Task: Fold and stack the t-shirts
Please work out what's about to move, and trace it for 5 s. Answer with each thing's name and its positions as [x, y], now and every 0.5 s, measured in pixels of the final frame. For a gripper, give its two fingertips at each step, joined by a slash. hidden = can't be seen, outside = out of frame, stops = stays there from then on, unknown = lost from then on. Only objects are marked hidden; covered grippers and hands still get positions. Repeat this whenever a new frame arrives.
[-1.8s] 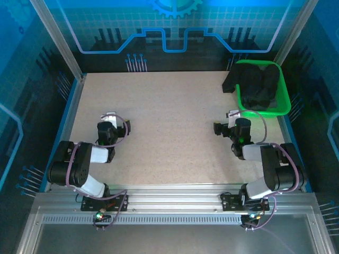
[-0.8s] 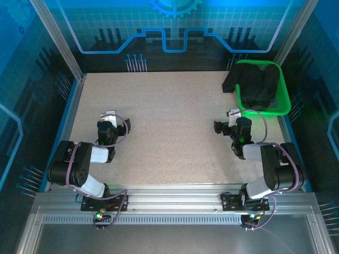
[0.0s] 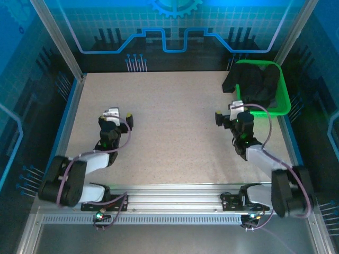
black t-shirt: [253, 85] [253, 85] [253, 85] [250, 86] [230, 83] [184, 98] [162, 110] [162, 110] [157, 111] [149, 116] [144, 121]
robot's left gripper: [108, 115]/[127, 114] [101, 80]/[117, 69] [143, 100]/[157, 91] [146, 103]/[155, 95] [147, 105]/[156, 97] [133, 104]/[145, 96] [144, 128]/[155, 119] [170, 135]/[179, 126] [173, 124]/[173, 124] [125, 130]/[125, 129] [114, 138]/[114, 138]
robot's right gripper: [220, 111]/[239, 109] [260, 72]/[275, 86] [253, 88]/[259, 104] [251, 90]/[251, 90] [241, 48]/[241, 49] [162, 63]/[172, 68] [182, 94]/[191, 99] [209, 106]/[218, 112] [209, 110]/[218, 116] [186, 115]/[195, 119] [169, 115]/[178, 119]

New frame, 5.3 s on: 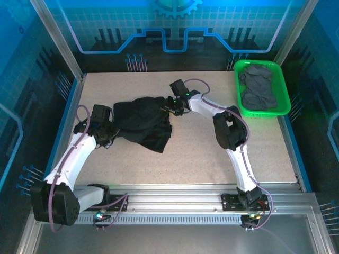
black t-shirt: [144, 122] [157, 103] [156, 90] [157, 99] [159, 116] [159, 117] [159, 117] [159, 117] [159, 117] [156, 116] [150, 117]
robot's left gripper: [114, 136]/[114, 136] [118, 100]/[119, 99] [107, 54]/[107, 54] [116, 125]/[122, 116] [125, 139]/[129, 133] [130, 134]/[134, 130] [128, 135]/[135, 129] [122, 131]/[128, 126] [130, 134]/[133, 131] [111, 123]/[111, 123] [97, 126]/[97, 125]
robot's right gripper: [164, 109]/[169, 112] [181, 77]/[181, 77] [200, 42]/[200, 42] [189, 117]/[196, 119] [193, 113]/[201, 115] [191, 114]/[198, 116] [191, 114]/[198, 116] [186, 114]/[192, 117] [179, 109]/[185, 113] [195, 108]/[201, 112] [209, 111]/[215, 116]

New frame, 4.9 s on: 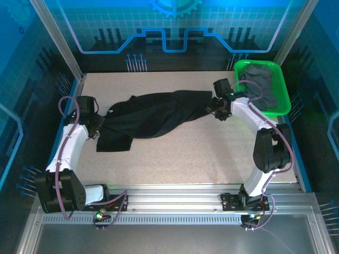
black t-shirt: [150, 117] [150, 117] [152, 108] [155, 86] [153, 101] [158, 123] stops
robot's left gripper: [97, 126]/[97, 126] [99, 122]/[99, 121] [103, 119]/[103, 119] [96, 73]/[96, 73] [102, 123]/[102, 123] [106, 125]/[106, 125] [107, 123]/[107, 123] [109, 124]/[109, 123] [108, 121]/[108, 121] stops
robot's right gripper: [210, 110]/[217, 115] [193, 103]/[199, 108] [192, 105]/[192, 105] [204, 50]/[204, 50] [223, 120]/[228, 126] [215, 118]/[220, 125] [217, 136]/[222, 140] [219, 137]/[220, 138] [222, 132]/[222, 132] [216, 135]/[224, 138] [218, 138]/[219, 138]

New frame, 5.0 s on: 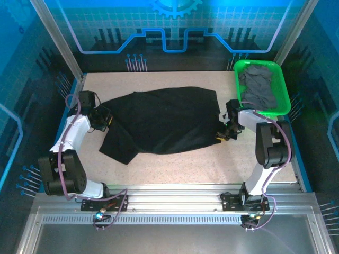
black t-shirt: [158, 122] [158, 122] [158, 120] [158, 119] [158, 119] [158, 119] [158, 119] [158, 119] [158, 112] [155, 92] [152, 75]
robot's left gripper: [110, 120]/[110, 119] [110, 120]/[110, 119] [109, 115]/[109, 115] [108, 116]/[108, 116] [109, 117]/[109, 117] [110, 120]/[110, 119] [110, 120]/[110, 119] [110, 119]/[110, 119] [111, 114]/[111, 114] [102, 56]/[102, 56] [59, 35]/[59, 35]
robot's right gripper: [218, 138]/[219, 138] [217, 132]/[217, 132] [214, 124]/[214, 124] [214, 127]/[214, 127] [218, 125]/[222, 126] [219, 134]/[224, 138] [215, 136]/[220, 139] [217, 136]/[218, 137] [213, 122]/[213, 122] [220, 52]/[220, 52] [242, 42]/[242, 42]

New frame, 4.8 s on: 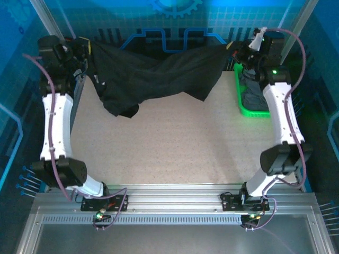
black t-shirt: [151, 76] [153, 74] [152, 55] [161, 74] [154, 101] [148, 118] [152, 119] [163, 120] stops
robot's left gripper: [87, 41]/[87, 41] [47, 18]/[47, 18] [77, 14]/[77, 14] [81, 67]/[80, 65] [109, 145]/[113, 135] [107, 165]/[112, 156] [109, 145]/[113, 137] [115, 141]/[119, 134] [126, 177]/[134, 168] [136, 172]/[137, 172] [132, 166]/[132, 166]
robot's right gripper: [229, 47]/[229, 47] [253, 19]/[253, 19] [239, 11]/[239, 11] [253, 66]/[253, 67] [233, 123]/[242, 131] [204, 131]/[213, 135] [188, 124]/[194, 125] [213, 122]/[218, 124] [207, 116]/[216, 121] [211, 128]/[220, 133] [223, 136]/[232, 142]

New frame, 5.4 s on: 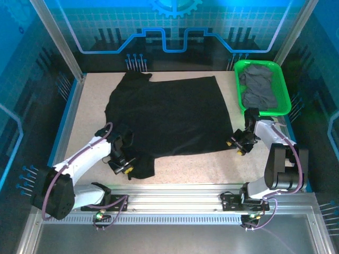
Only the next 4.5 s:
black t-shirt: [165, 121] [164, 122] [164, 123] [163, 113] [163, 112] stops
robot's left gripper: [129, 171]/[129, 171] [128, 174]/[129, 174] [129, 166]/[129, 166] [128, 133]/[128, 132] [126, 123]/[126, 123] [122, 123]/[122, 123] [113, 122]/[120, 116] [112, 142]/[117, 137] [110, 143]/[113, 137] [108, 143]/[111, 138]
robot's right gripper: [230, 145]/[237, 151] [230, 148]/[234, 153] [230, 147]/[230, 147] [229, 126]/[229, 126] [226, 120]/[226, 120] [226, 117]/[226, 117] [220, 109]/[225, 113] [224, 122]/[230, 126] [222, 124]/[228, 129] [239, 121]/[244, 127]

